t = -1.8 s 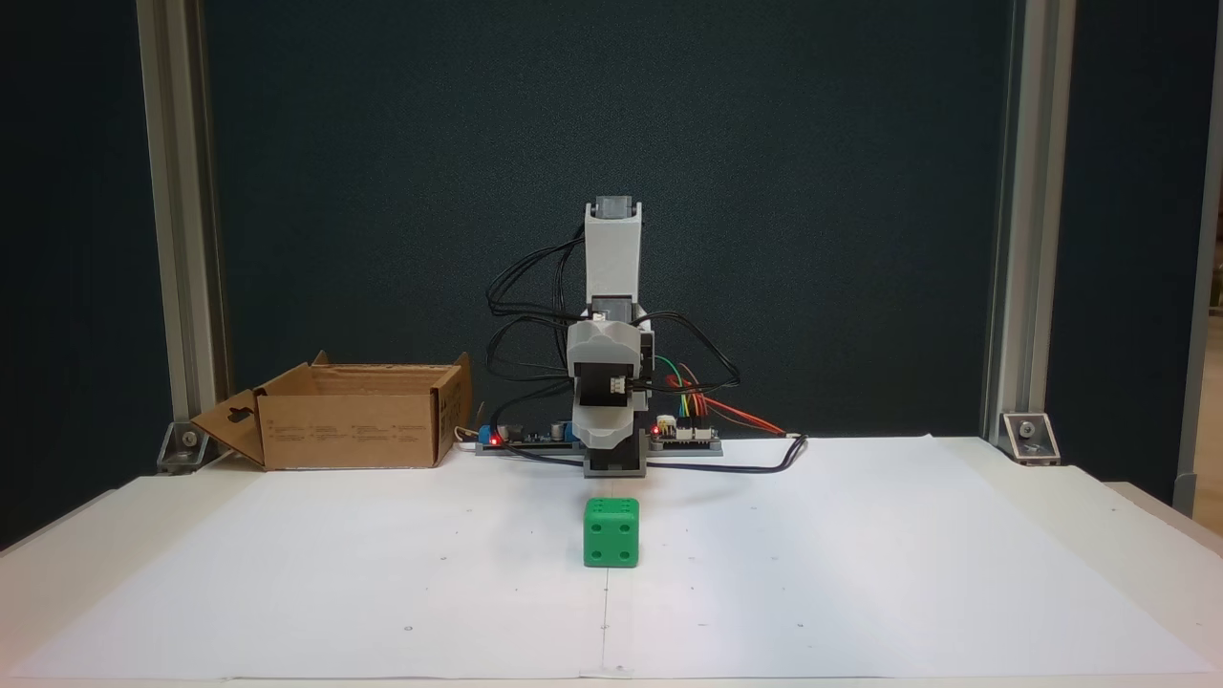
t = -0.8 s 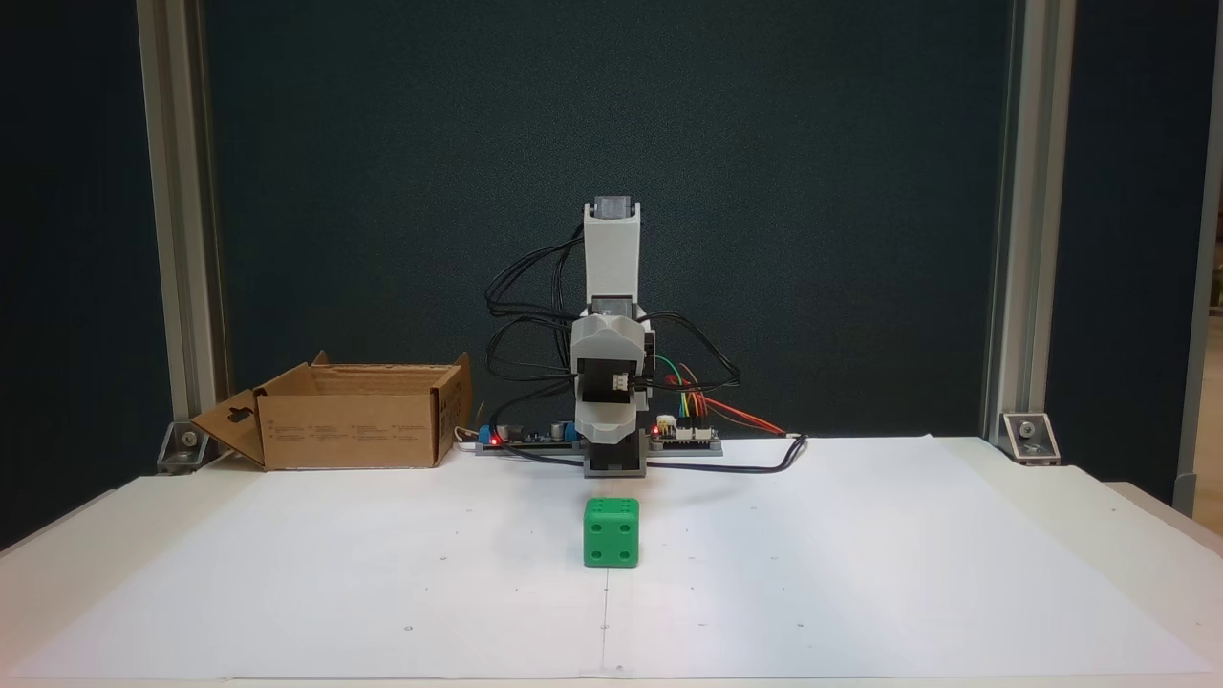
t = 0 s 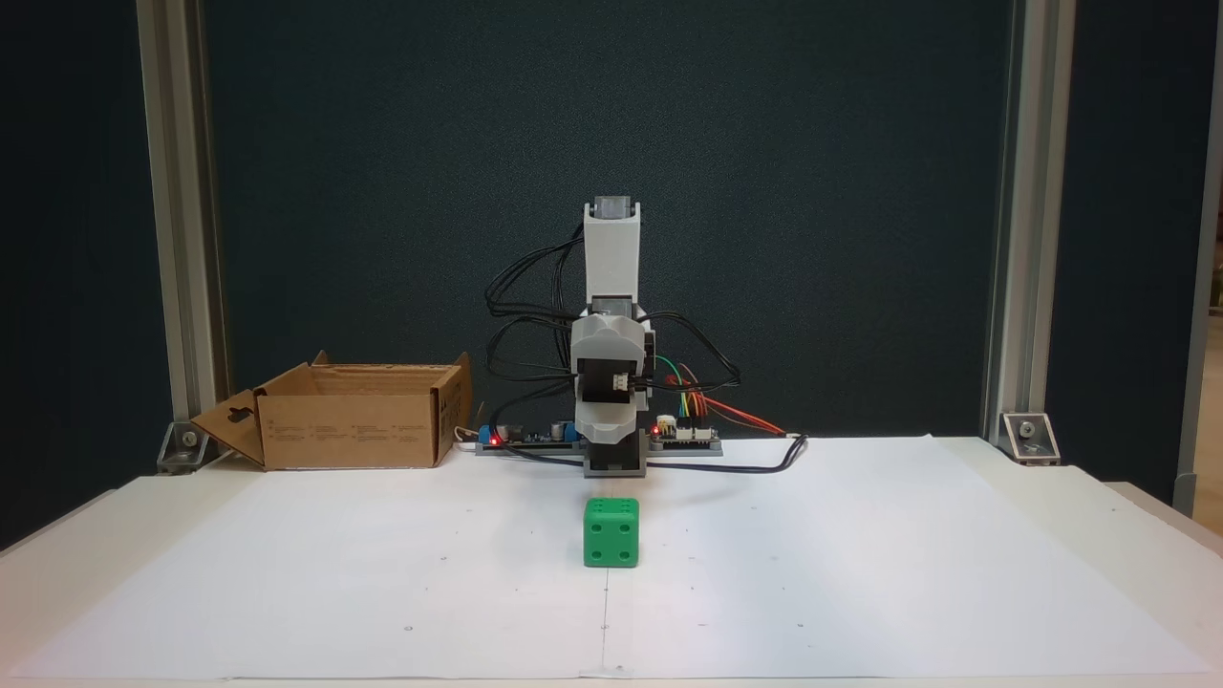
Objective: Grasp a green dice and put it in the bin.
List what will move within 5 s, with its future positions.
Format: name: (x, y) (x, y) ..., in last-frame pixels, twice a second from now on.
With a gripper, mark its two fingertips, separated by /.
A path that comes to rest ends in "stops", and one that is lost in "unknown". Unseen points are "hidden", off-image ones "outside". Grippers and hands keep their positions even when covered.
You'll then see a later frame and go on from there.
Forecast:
gripper: (611, 341)/(611, 419) (611, 341)/(611, 419) (603, 306)/(604, 388) (606, 289)/(615, 352) (608, 407)/(619, 407) (609, 444)/(620, 434) (597, 465)/(612, 448) (596, 477)/(611, 457) (603, 511)/(616, 481) (615, 545)/(624, 513) (614, 561)/(624, 528)

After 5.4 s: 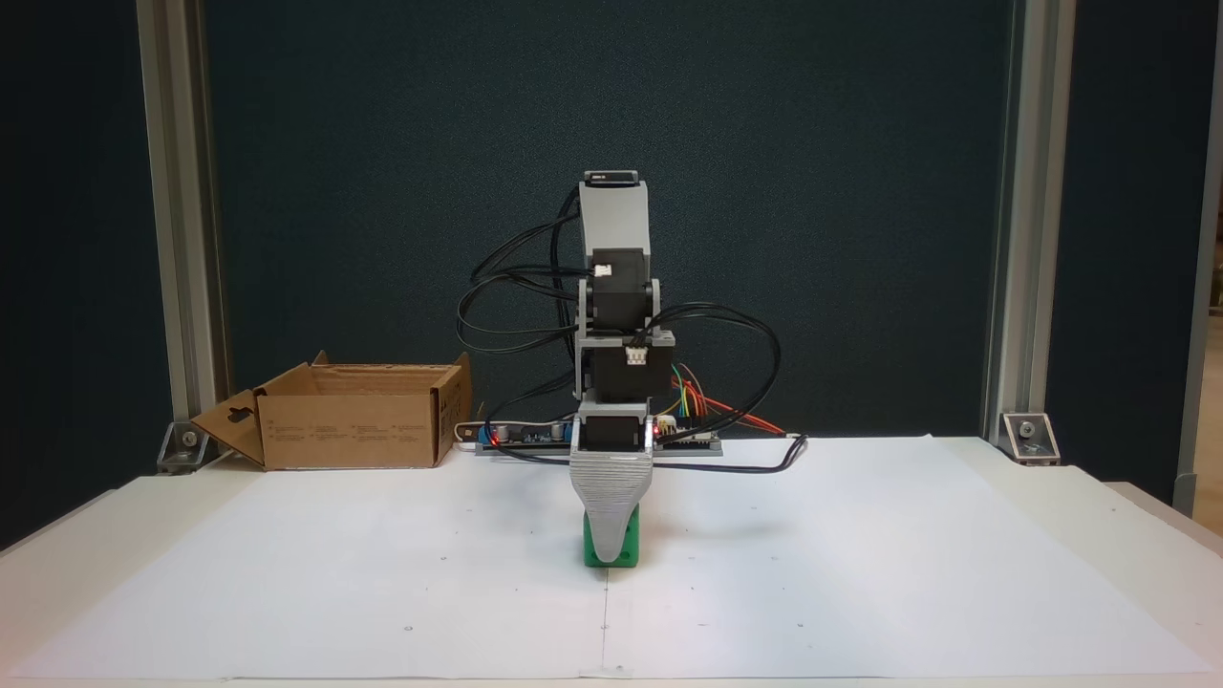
green dice: (611, 533) (611, 533) (611, 532) (599, 515) (534, 440) (469, 366) (405, 323) (368, 338) (348, 378) hidden hidden
gripper: (612, 581)/(622, 546) (599, 581)/(614, 547) (603, 582)/(615, 553) (607, 573)/(614, 555) (582, 402)/(593, 396) (496, 377)/(521, 373) (345, 336)/(381, 341) (324, 350)/(356, 355) (312, 387)/(342, 392) (267, 319)/(322, 340) (235, 180)/(304, 248)

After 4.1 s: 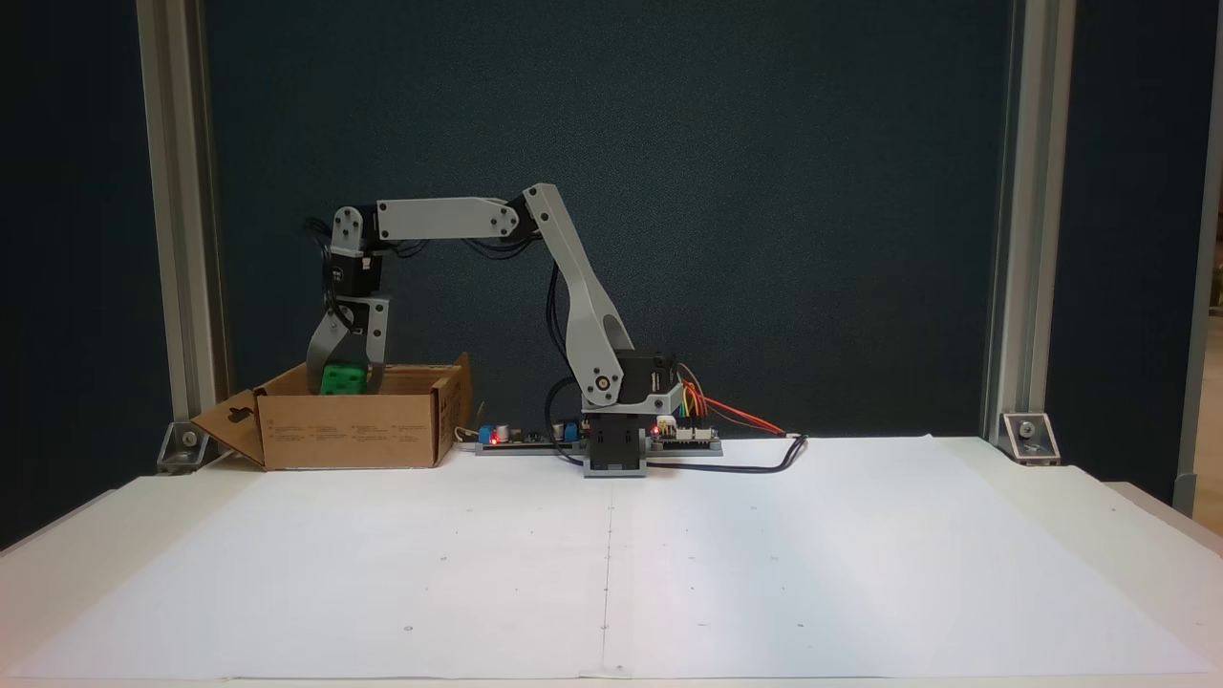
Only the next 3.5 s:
gripper: (308, 386)/(342, 393) (250, 286)/(308, 316) (290, 179)/(352, 251) (574, 356)/(585, 407) (628, 371)/(629, 437) (621, 323)/(625, 403) (597, 326)/(601, 405) (597, 330)/(601, 408)

